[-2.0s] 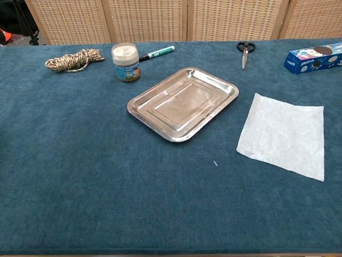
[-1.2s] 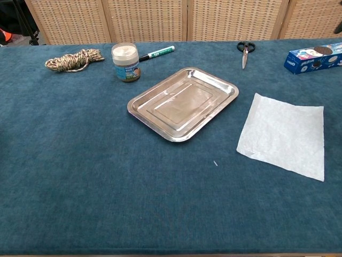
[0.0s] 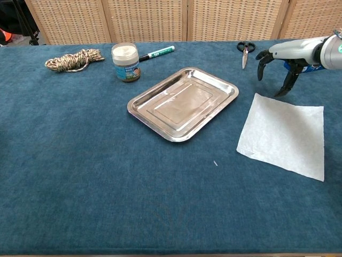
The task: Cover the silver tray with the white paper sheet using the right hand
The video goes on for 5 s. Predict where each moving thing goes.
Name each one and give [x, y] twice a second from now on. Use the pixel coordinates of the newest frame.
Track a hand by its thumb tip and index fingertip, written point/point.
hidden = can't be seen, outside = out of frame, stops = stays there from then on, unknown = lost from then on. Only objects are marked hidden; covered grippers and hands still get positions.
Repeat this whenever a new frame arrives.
white paper sheet: [285, 133] [285, 133] [285, 133] [285, 133] [280, 130] [262, 119] [224, 105] [194, 96] [180, 99] [183, 103] [183, 103]
right robot hand: [275, 96]/[260, 80] [268, 99]/[256, 86] [262, 105]/[253, 94] [258, 104]/[255, 97] [260, 97]/[262, 93] [244, 80]/[248, 76] [212, 65]/[216, 61] [190, 60]/[194, 56] [182, 67]/[185, 62] [188, 66]/[184, 59] [181, 64]/[178, 42]

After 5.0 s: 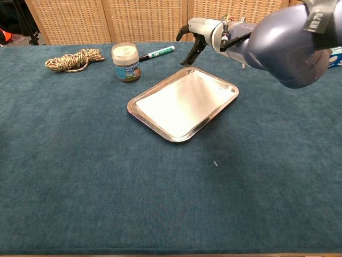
right robot hand: [181, 64]/[177, 41] [192, 56]/[173, 62] [221, 85]/[200, 94] [230, 92]/[208, 103] [229, 92]/[209, 103] [227, 96]/[208, 107] [223, 96]/[205, 108] [218, 93]/[201, 104] [212, 88]/[194, 99] [204, 86]/[182, 98] [194, 94]/[174, 105]

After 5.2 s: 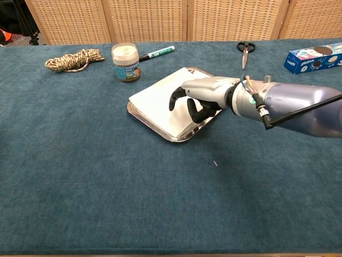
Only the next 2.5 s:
right robot hand: [190, 100]/[171, 110] [189, 108]/[171, 119] [194, 108]/[175, 119] [189, 99]/[169, 98] [182, 90]/[161, 70] outside

